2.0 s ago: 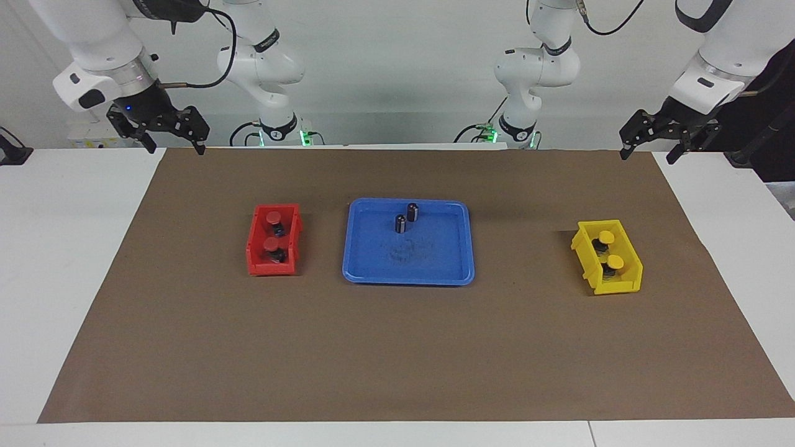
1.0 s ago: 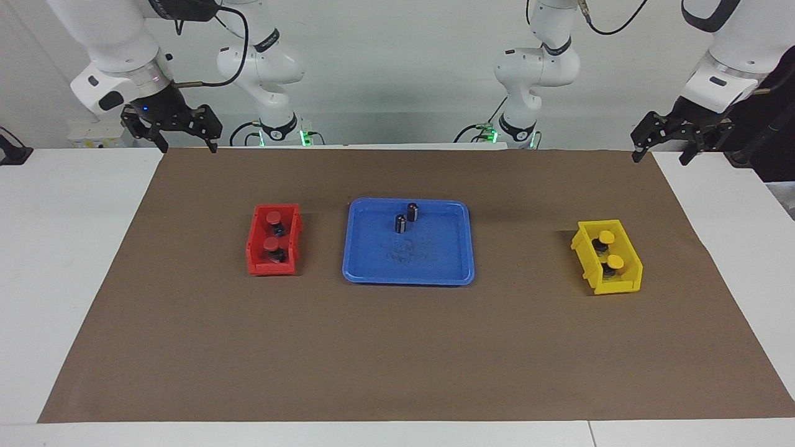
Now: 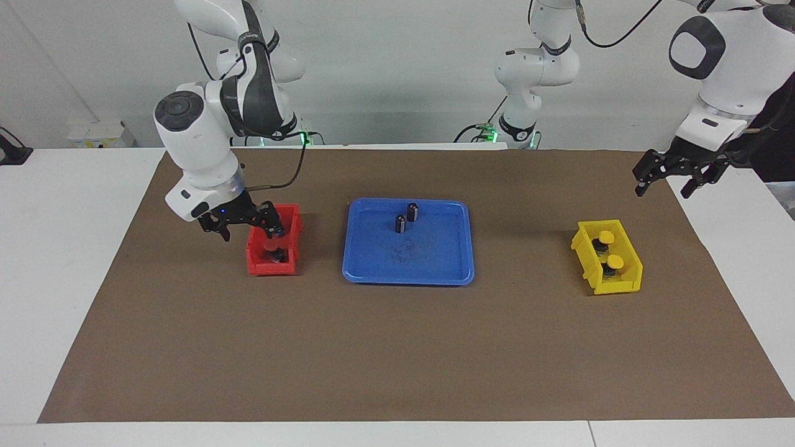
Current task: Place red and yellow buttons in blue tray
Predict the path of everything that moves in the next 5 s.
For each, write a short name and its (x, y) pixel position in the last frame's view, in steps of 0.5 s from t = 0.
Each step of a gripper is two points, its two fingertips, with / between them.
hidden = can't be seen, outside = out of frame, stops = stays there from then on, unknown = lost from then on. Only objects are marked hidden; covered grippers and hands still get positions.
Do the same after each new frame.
red push button: (273, 251) (273, 251) (273, 251) (273, 251) (273, 251) (278, 248) (289, 243) (355, 244) (396, 249) (404, 253) (404, 253)
robot's left gripper: (642, 194)/(685, 195) (642, 194)/(685, 195) (634, 187)/(672, 186) (626, 183)/(664, 182) (625, 184)/(663, 183) (625, 186)/(663, 185) (629, 195)/(668, 194) (620, 242)/(654, 240) (616, 263)/(643, 262) (607, 264)/(633, 262) (608, 264)/(623, 263)
robot's right gripper: (227, 236)/(267, 234) (246, 244)/(276, 244) (252, 248)/(278, 248) (256, 249)/(280, 249) (259, 249)/(280, 249) (266, 251)/(282, 250) (262, 238)/(279, 237) (359, 241)/(375, 242) (390, 252)/(406, 252) (381, 253)/(408, 254) (300, 225)/(329, 225)

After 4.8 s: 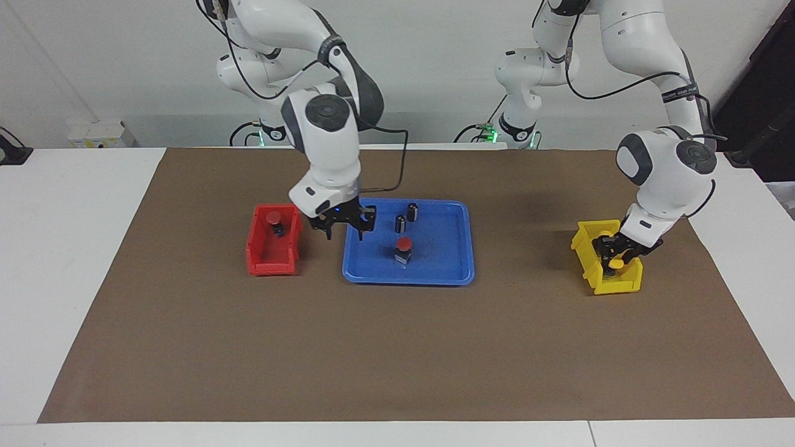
red push button: (276, 225) (276, 225) (276, 225) (276, 225) (276, 224) (275, 221) (320, 227) (361, 240) (367, 246) stops
yellow push button: (612, 267) (621, 265) (580, 245) (492, 246) (437, 248) stops
robot's left gripper: (606, 264)/(625, 263) (621, 261)/(637, 260) (561, 239)/(579, 237) (452, 240)/(468, 238) (429, 246)/(443, 244) (432, 235)/(465, 228) (548, 237)/(584, 234) (614, 238)/(647, 237) (601, 235)/(630, 234) (597, 236)/(624, 235) (597, 238)/(622, 237)
robot's right gripper: (329, 237)/(358, 238) (269, 215)/(296, 212) (257, 223)/(282, 220) (265, 225)/(288, 222) (267, 224)/(287, 221) (267, 220)/(282, 217) (317, 229)/(333, 228) (356, 242)/(371, 241) (359, 249)/(379, 247) (295, 234)/(333, 236) (209, 181)/(251, 184)

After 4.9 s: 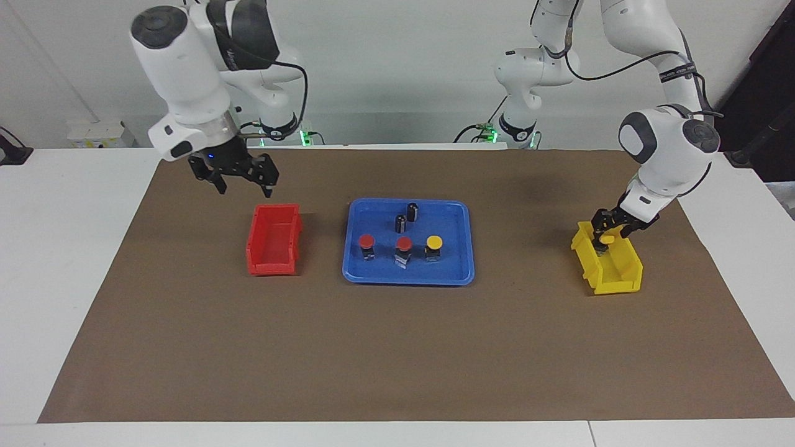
yellow push button: (602, 243) (604, 243) (613, 238) (551, 230) (471, 234) (457, 241) stops
robot's left gripper: (598, 237)/(623, 237) (598, 240)/(621, 239) (606, 240)/(620, 239) (569, 227)/(585, 225) (460, 232)/(475, 231) (449, 239)/(464, 238) (452, 244)/(467, 243) (452, 246)/(467, 245) (461, 238)/(494, 233) (545, 208)/(585, 204) (614, 167)/(657, 166)
robot's right gripper: (225, 191)/(267, 194) (175, 162)/(218, 164) (156, 158)/(200, 160) stops

